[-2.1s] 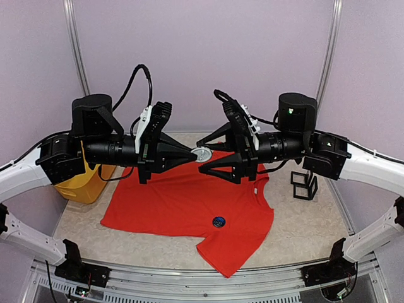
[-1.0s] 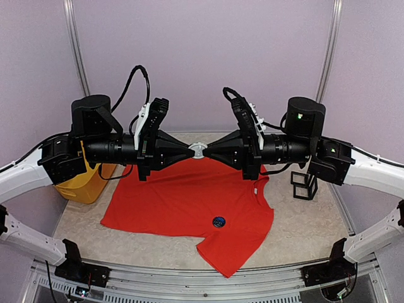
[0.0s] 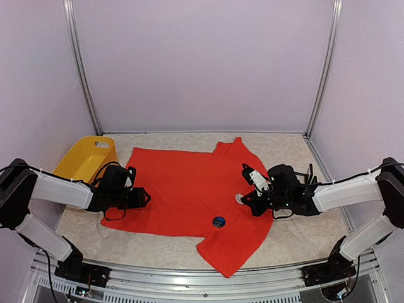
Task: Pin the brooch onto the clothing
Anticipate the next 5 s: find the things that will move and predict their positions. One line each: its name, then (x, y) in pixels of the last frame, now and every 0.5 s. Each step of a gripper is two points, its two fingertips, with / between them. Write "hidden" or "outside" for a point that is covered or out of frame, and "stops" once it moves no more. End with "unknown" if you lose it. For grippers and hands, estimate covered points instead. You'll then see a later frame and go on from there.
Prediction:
round brooch with silver back and blue face: (240, 199) (244, 190) (238, 188) (235, 193) (225, 204) (220, 206) (225, 205) (229, 207) (229, 209) (225, 212) (222, 216)
red T-shirt: (197, 199) (197, 199) (197, 200) (199, 205) (197, 208) stops
dark blue round brooch: (218, 222) (218, 222) (218, 222) (220, 226) (218, 231) (217, 232) (217, 232) (217, 230) (217, 228) (219, 231) (220, 232)
robot's left gripper: (139, 198)/(150, 197) (189, 178)/(196, 183) (202, 202)/(207, 214) (208, 215)/(208, 215) (205, 217)/(205, 217) (203, 213)/(205, 218) (207, 207)/(208, 217) (209, 215)/(207, 225) (211, 221)/(211, 221) (213, 223)/(213, 223) (214, 223)/(214, 223)
robot's right gripper: (242, 199)/(242, 199) (246, 191)/(246, 191) (241, 189)/(241, 189) (238, 194)/(238, 194) (227, 206)/(227, 206) (223, 210)/(223, 209) (229, 207)/(229, 207) (233, 207)/(233, 206) (231, 209)/(231, 209) (226, 213)/(226, 213) (225, 218)/(225, 218)

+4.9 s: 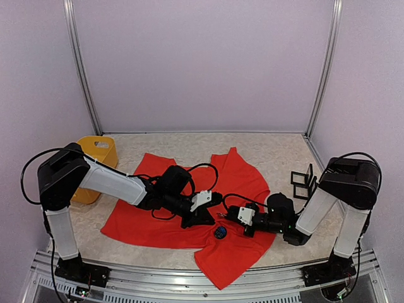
robot's left gripper: (214, 223)/(214, 223) (214, 223)/(214, 223) (213, 219)/(213, 227) (215, 220)/(215, 223) (216, 223)/(216, 223) (216, 223)/(216, 223) (214, 222)/(215, 226) (214, 215)/(215, 222) (216, 222)/(216, 222) stops
robot's right gripper: (225, 217)/(225, 217) (225, 224)/(225, 224) (227, 219)/(227, 219) (229, 217)/(229, 217) (226, 220)/(226, 220) (225, 223)/(225, 223) (224, 223)/(224, 223) (224, 224)/(224, 223) (225, 223)/(225, 223) (223, 224)/(223, 224) (221, 227)/(222, 219)

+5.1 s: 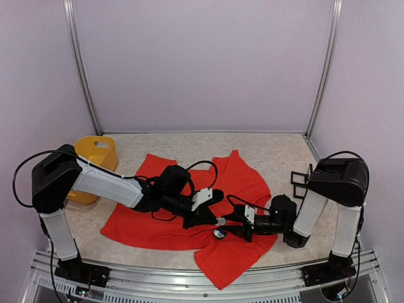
round brooch with silver back and blue face: (220, 222) (220, 221) (220, 220) (220, 218) (220, 218) (219, 217) (217, 219) (217, 227) hidden (222, 215) (229, 203)
red T-shirt: (198, 211) (198, 211) (198, 211) (198, 211) (198, 211) (198, 211) (198, 211) (198, 211) (198, 210) (200, 205) (205, 196)
dark blue round brooch: (220, 233) (220, 233) (220, 233) (220, 233) (219, 233) (219, 233) (219, 233) (219, 234) (219, 234) (223, 226) (232, 214)
robot's left gripper: (217, 222)/(217, 222) (217, 222)/(217, 222) (216, 222)/(216, 222) (216, 221)/(216, 221) (216, 220)/(216, 220) (215, 220)/(215, 220) (216, 218)/(216, 219) (213, 234)/(213, 245) (195, 196)/(201, 205) (156, 171)/(163, 171) (147, 167)/(155, 167)
robot's right gripper: (220, 227)/(221, 219) (219, 225)/(220, 218) (217, 224)/(219, 217) (219, 222)/(221, 215) (217, 220)/(219, 214) (218, 220)/(220, 215) (224, 218)/(227, 211) (232, 200)/(238, 195) (253, 189)/(256, 189) (253, 165)/(256, 164) (253, 156)/(255, 156)

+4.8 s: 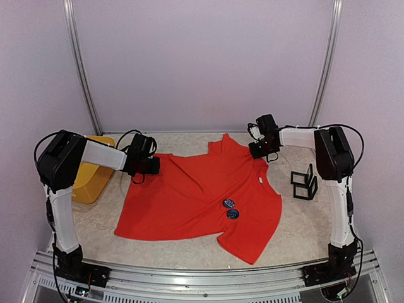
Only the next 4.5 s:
round brooch with silver back and blue face: (229, 203) (229, 203) (233, 208) (233, 210) (232, 212) (232, 212) (232, 212) (230, 209) stops
dark blue round brooch: (232, 214) (232, 214) (237, 219) (237, 221) (237, 223) (237, 223) (237, 223) (234, 221) stops
robot's left gripper: (151, 166)/(158, 166) (152, 174)/(160, 174) (145, 190)/(151, 189) (144, 186)/(152, 185) (139, 200)/(146, 199) (138, 194)/(145, 192) (150, 158)/(157, 157) (144, 164)/(150, 163) (144, 160)/(151, 159) (125, 154)/(137, 154)
robot's right gripper: (253, 154)/(255, 153) (251, 182)/(251, 182) (265, 214)/(266, 214) (248, 229)/(248, 229) (262, 265)/(262, 265) (258, 216)/(258, 216) (257, 160)/(257, 160) (262, 159)/(262, 159) (263, 152)/(263, 152) (284, 140)/(306, 134)

